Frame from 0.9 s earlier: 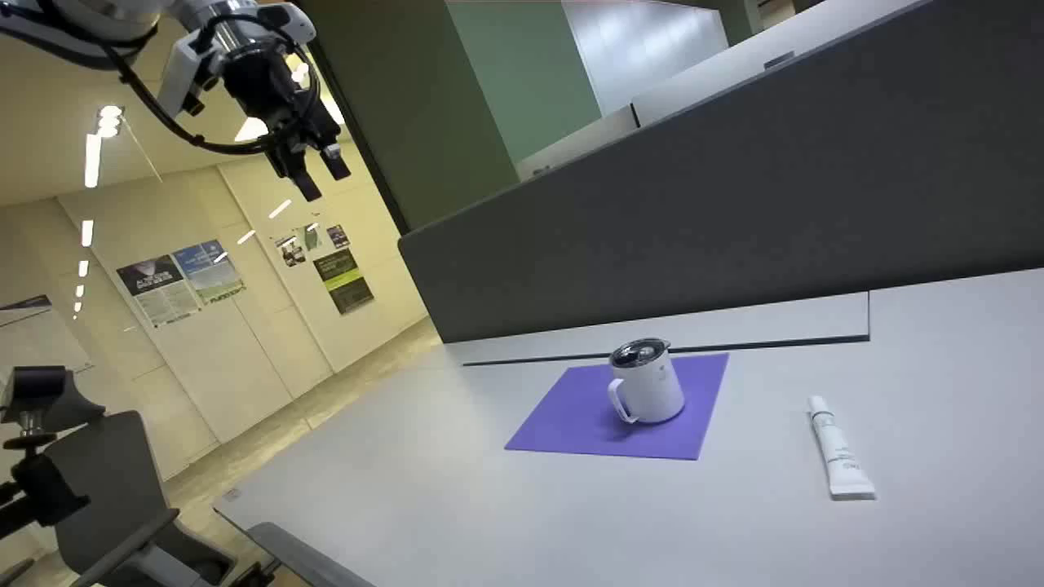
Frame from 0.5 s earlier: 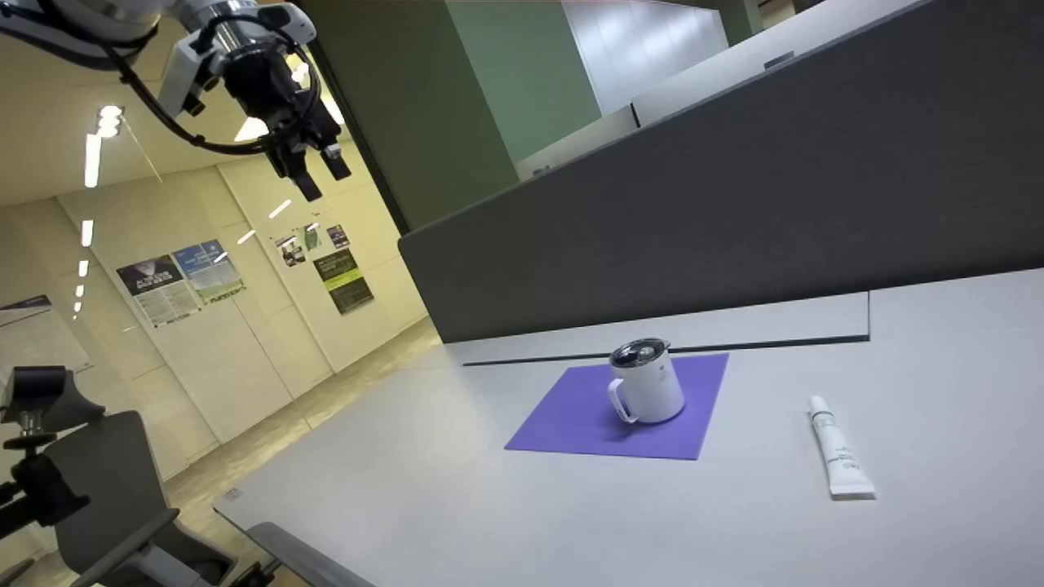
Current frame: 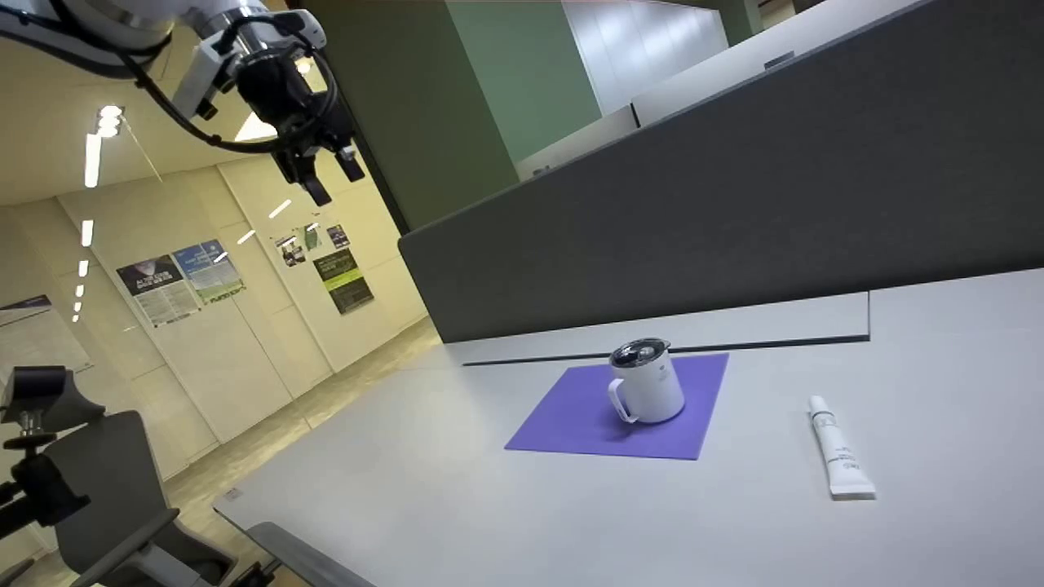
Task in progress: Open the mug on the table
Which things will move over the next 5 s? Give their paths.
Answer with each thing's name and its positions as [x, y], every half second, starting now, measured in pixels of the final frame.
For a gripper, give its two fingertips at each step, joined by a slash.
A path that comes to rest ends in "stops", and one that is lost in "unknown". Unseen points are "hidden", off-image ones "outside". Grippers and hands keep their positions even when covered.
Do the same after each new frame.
gripper: [358, 179]/[327, 202] [481, 225]/[458, 241] [547, 269]/[545, 270] [571, 273]/[570, 273] [575, 276]/[575, 276] [624, 307]/[624, 308] [633, 334]/[632, 334] [630, 349]/[630, 349] [630, 353]/[630, 353] [631, 352]/[631, 352] [638, 349]/[638, 349]

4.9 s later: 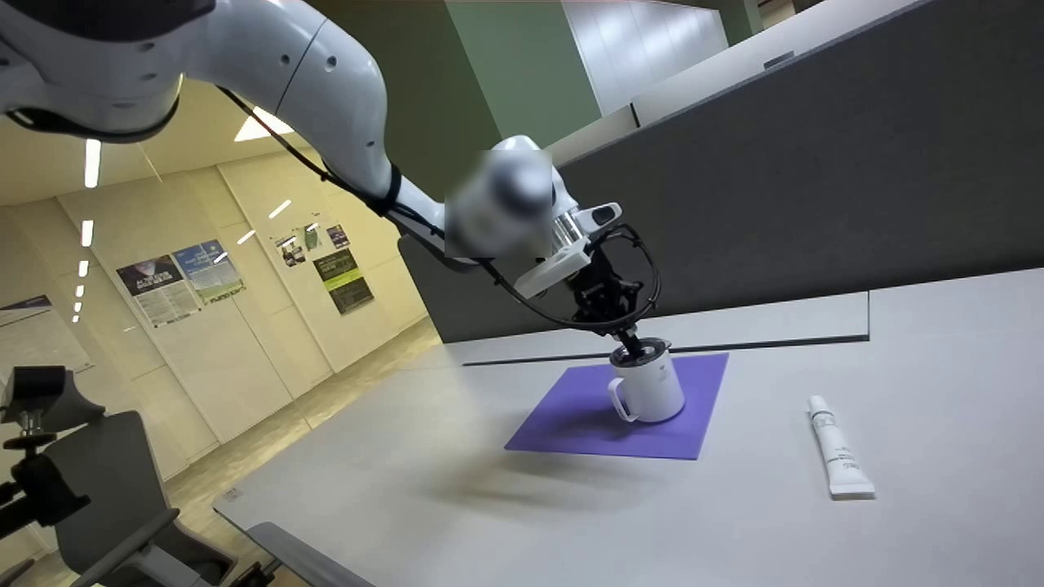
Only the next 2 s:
gripper: [638, 350]/[637, 350] [638, 345]/[637, 345] [610, 278]/[603, 280] [620, 252]/[588, 264] [630, 248]/[581, 268]

